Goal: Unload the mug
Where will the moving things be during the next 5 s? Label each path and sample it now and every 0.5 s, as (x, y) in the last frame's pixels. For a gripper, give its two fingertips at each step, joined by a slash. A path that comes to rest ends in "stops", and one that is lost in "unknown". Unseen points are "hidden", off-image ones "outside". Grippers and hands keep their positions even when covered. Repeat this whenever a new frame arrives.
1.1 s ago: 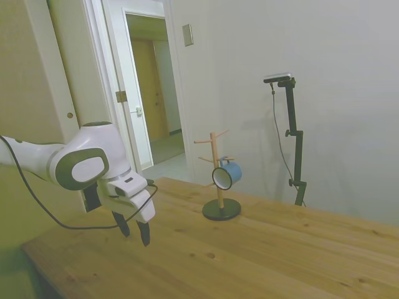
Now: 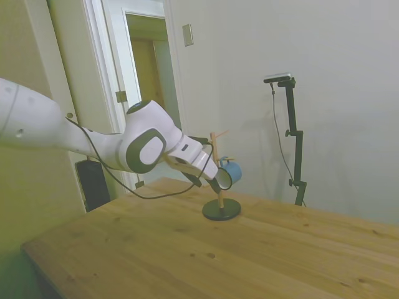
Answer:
blue mug: (227, 174) (227, 174) (227, 174) (227, 174) (226, 173) (224, 172) (225, 170) (229, 182) (199, 204) (176, 222) (182, 230)
gripper: (219, 191)/(202, 185) (233, 183)/(216, 179) (244, 185)/(227, 180) (248, 183)/(231, 179) (241, 181)/(231, 178) (236, 179)/(232, 178) (234, 173)/(234, 173) (246, 185)/(246, 185) (205, 209)/(205, 209) (187, 228)/(187, 228) (193, 236)/(193, 236)

